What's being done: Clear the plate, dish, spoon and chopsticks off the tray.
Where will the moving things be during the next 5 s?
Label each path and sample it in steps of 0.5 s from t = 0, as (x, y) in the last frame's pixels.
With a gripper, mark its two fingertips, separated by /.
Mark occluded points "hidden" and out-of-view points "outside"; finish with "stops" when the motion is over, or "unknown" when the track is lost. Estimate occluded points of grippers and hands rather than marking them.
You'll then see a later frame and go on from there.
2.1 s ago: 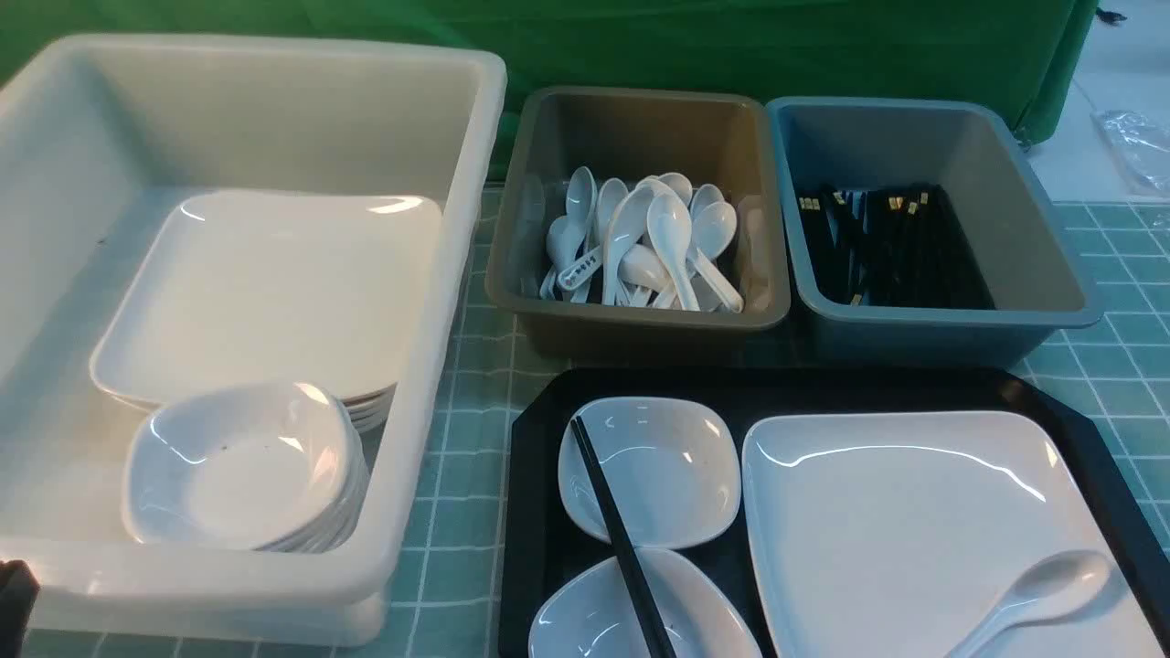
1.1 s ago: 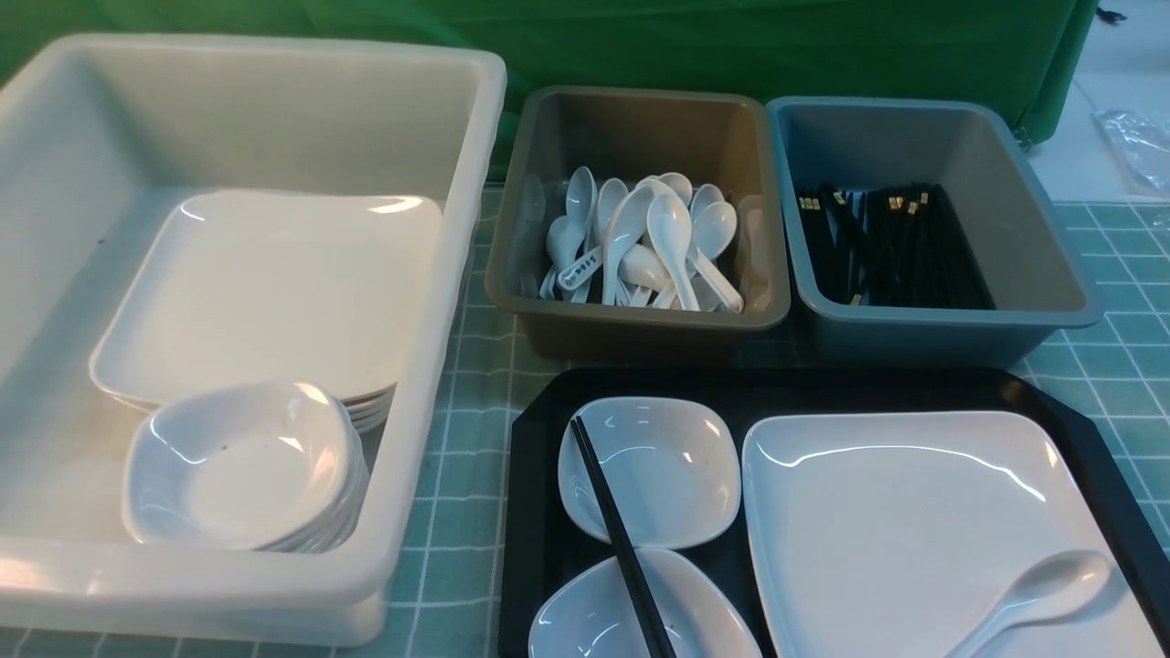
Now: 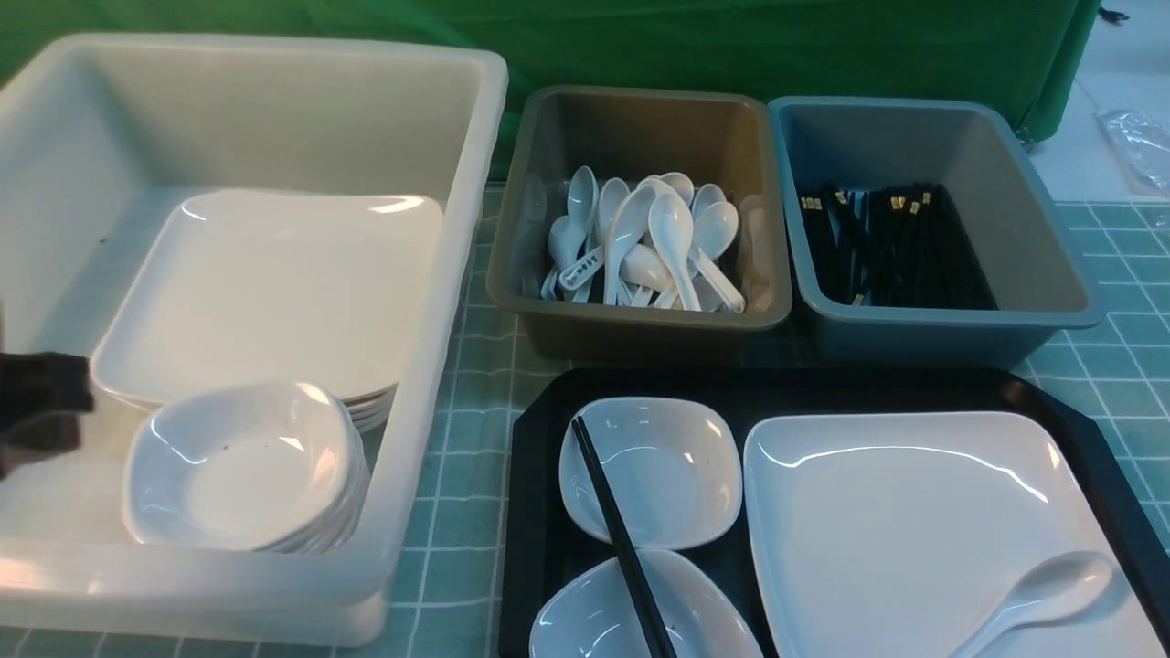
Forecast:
black chopsticks: (625, 547) (625, 547) (625, 547) (625, 547) (625, 547) hidden (662, 552) (836, 218) (912, 183) (885, 245) (885, 245)
robot's left gripper: (69, 428)/(73, 427) (441, 548)/(441, 548) (629, 608)/(664, 618) (569, 399)/(581, 403) (232, 390)/(236, 389) (196, 470)/(200, 469) (205, 455)/(209, 455) (222, 460)/(226, 460) (232, 464)/(236, 463) stops
robot's right gripper: outside outside (1124, 542)/(1138, 538) (925, 616)/(942, 603) (657, 623)/(714, 573) (611, 647)/(669, 600) (651, 591)/(667, 579) (855, 152)/(871, 149) (879, 204)/(930, 202) (1028, 352)/(1037, 352) (983, 646)/(1094, 655)

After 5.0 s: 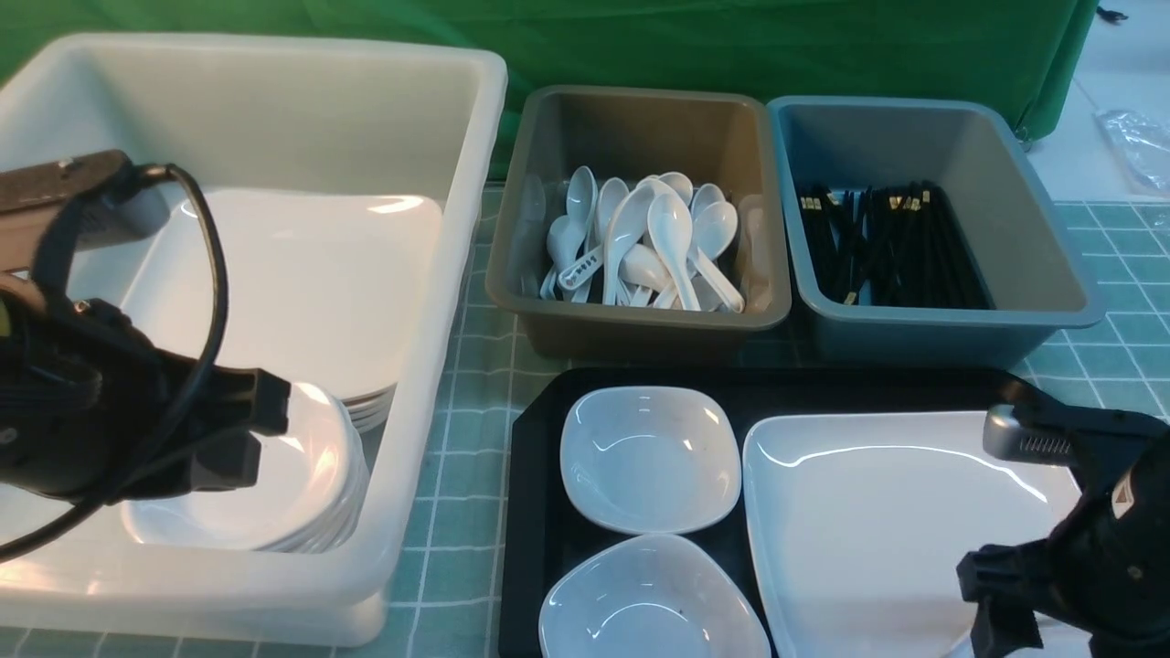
white soup spoon: (1035, 601) (1024, 599) (969, 589) (878, 463) (787, 337) (715, 236) stops
small white dish: (654, 612) (654, 612) (654, 612) (654, 612) (654, 612) (654, 612) (661, 615) (671, 621) (540, 501) (325, 302) (208, 417)
robot's left gripper: (237, 459)/(240, 459) (236, 461)/(240, 461) (236, 461)/(240, 461) (243, 462)/(247, 462) (326, 494)/(329, 494) (592, 607)/(599, 611) (581, 544)/(638, 586) (596, 614)/(617, 628) (601, 535)/(604, 537) (224, 278)/(228, 278) (105, 423)/(108, 421)
robot's right gripper: (983, 646)/(1094, 655) (940, 612)/(1028, 628) (945, 570)/(960, 572) (769, 147)/(782, 148) (692, 148)/(756, 153) (985, 205)/(989, 203) outside outside stops

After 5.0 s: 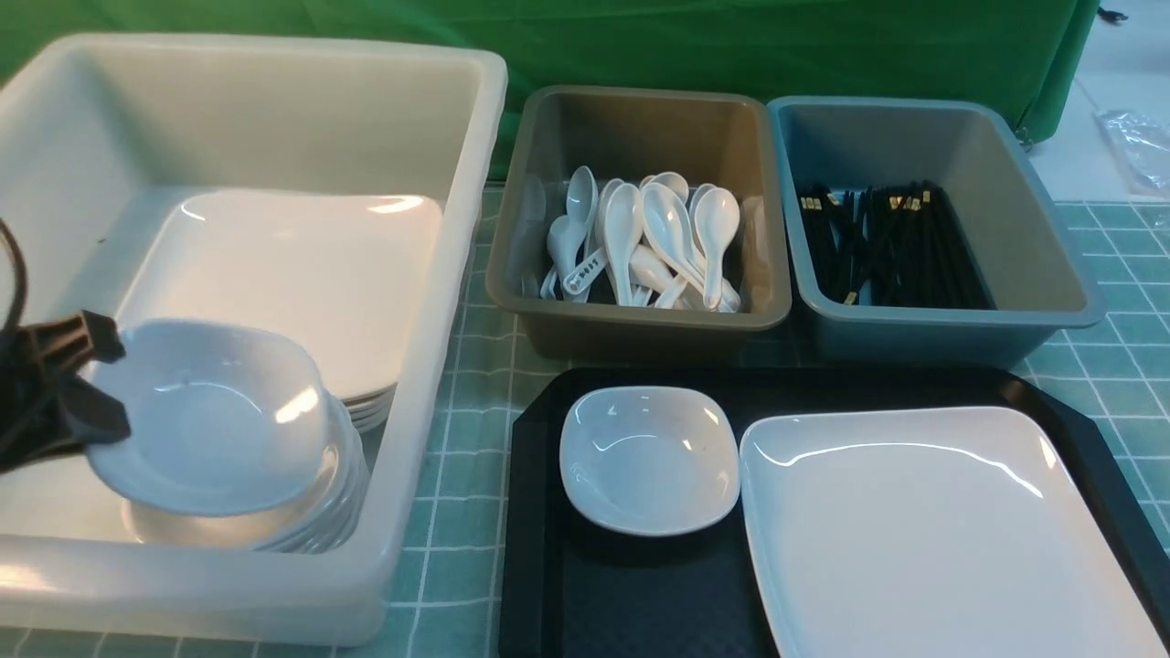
small white dish: (208, 417) (221, 459) (227, 463) (232, 466) (234, 468) (234, 468) (234, 468) (234, 468) (234, 468) (231, 468) (219, 467)
small white dish: (651, 461) (651, 461) (651, 461) (651, 461) (651, 461) (647, 457) (636, 450) (572, 337) (459, 269) (216, 374) (237, 437)
robot's left gripper: (105, 423)/(108, 421) (59, 413)/(138, 387) (308, 374)/(331, 376) (658, 467)/(676, 483) (647, 485)/(695, 540) (658, 491)/(696, 537) (679, 498)/(691, 510) (689, 416)/(691, 418) (433, 201)/(436, 202) (274, 358)/(276, 359) (266, 396)/(303, 407)

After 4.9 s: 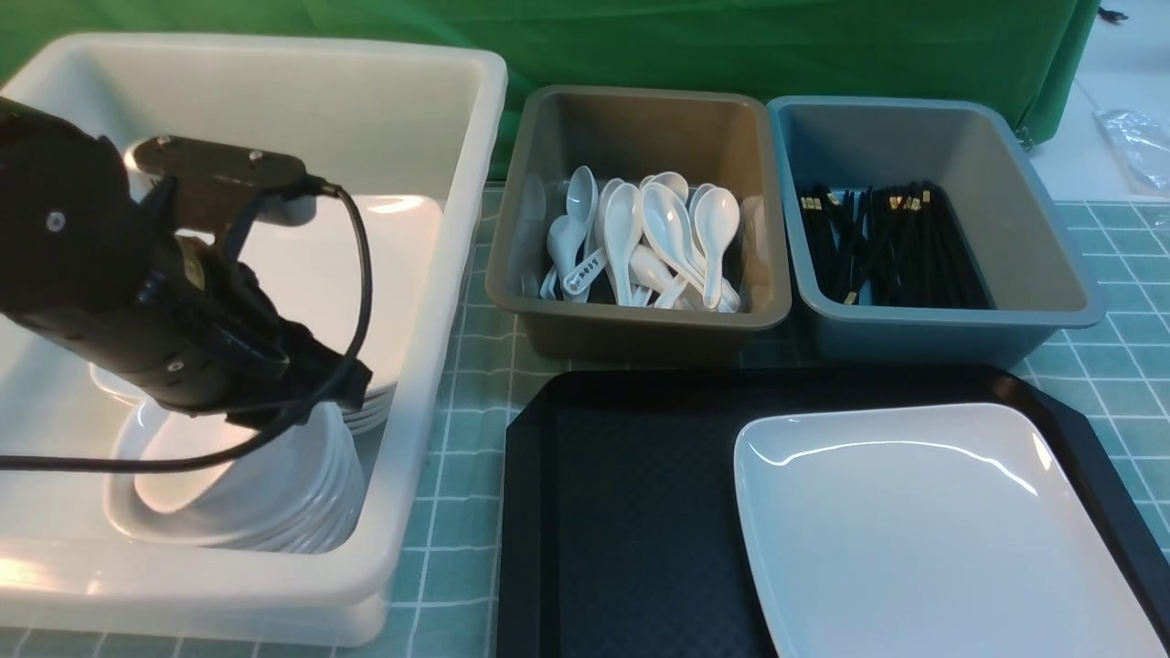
small white dish: (234, 435) (250, 446) (221, 461) stops
robot's left gripper: (279, 395)/(296, 399) (207, 339)/(282, 367) (272, 376)/(287, 382) (199, 394)/(200, 394) (635, 554)/(637, 555) (755, 467)/(774, 471) (671, 435)/(694, 441) (503, 267)/(505, 268) (412, 380)/(414, 380) (393, 365)/(396, 365) (388, 375)/(391, 375)
robot's right gripper: outside outside outside outside outside outside outside (921, 606)/(949, 579) outside/(847, 632) outside outside

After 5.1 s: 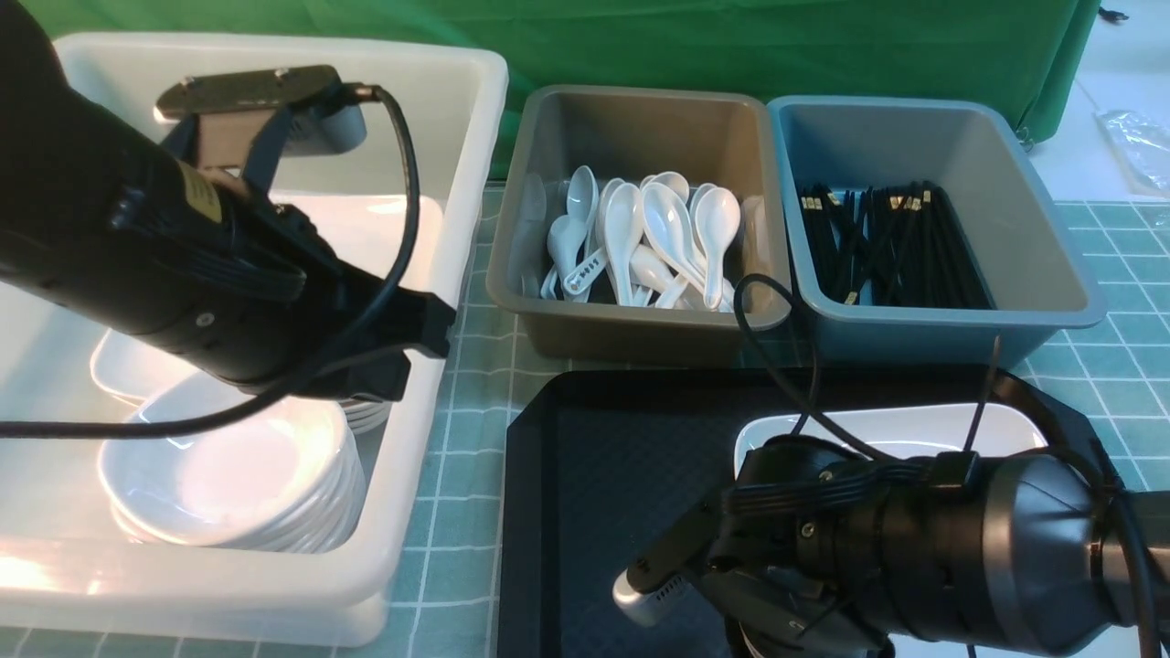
large white square plate: (936, 547) (881, 537) (817, 547) (808, 547) (808, 547) (805, 547) (797, 547) (799, 489) (767, 389) (596, 124) (298, 143)
robot's left gripper: (388, 375)/(391, 375) (384, 374)/(386, 374) (381, 373)/(384, 373) (382, 387)/(385, 387) (375, 404)/(377, 405) (375, 404)/(377, 405) (375, 404)/(377, 405) (371, 403)/(373, 403) (250, 360)/(252, 360) (59, 265)/(62, 265) (69, 256)/(71, 255)
robot's right gripper: outside outside outside (880, 406)/(883, 405) (975, 445)/(978, 445) (929, 434)/(981, 447) (870, 440)/(897, 444) (898, 380)/(903, 381) (961, 220)/(967, 220) outside (466, 11)/(472, 12)

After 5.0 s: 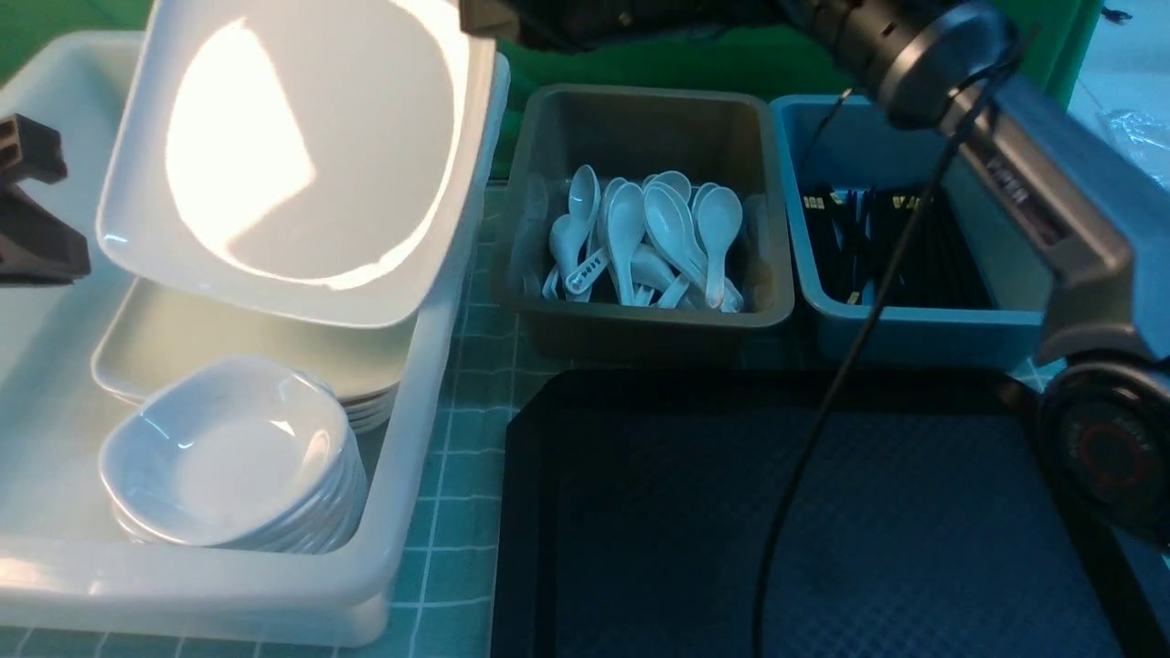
large white square plate: (298, 143) (280, 199) (287, 224) (293, 237) (287, 246) (278, 267) (269, 288) stops
robot's left gripper: (69, 256)/(71, 255) (72, 274)/(74, 273) (72, 275)/(75, 275) (73, 277)/(75, 276) (73, 279)/(76, 278) (68, 268)/(71, 267) (80, 348)/(82, 347) (106, 387)/(108, 386) (79, 362)/(81, 362) (174, 161)/(176, 161) (393, 237)/(395, 238)
robot's right gripper: (466, 11)/(472, 12) (420, 84)/(426, 83) (406, 103)/(436, 95) (424, 143)/(456, 131) (449, 160)/(482, 148) (555, 109)/(571, 102) outside outside outside outside outside

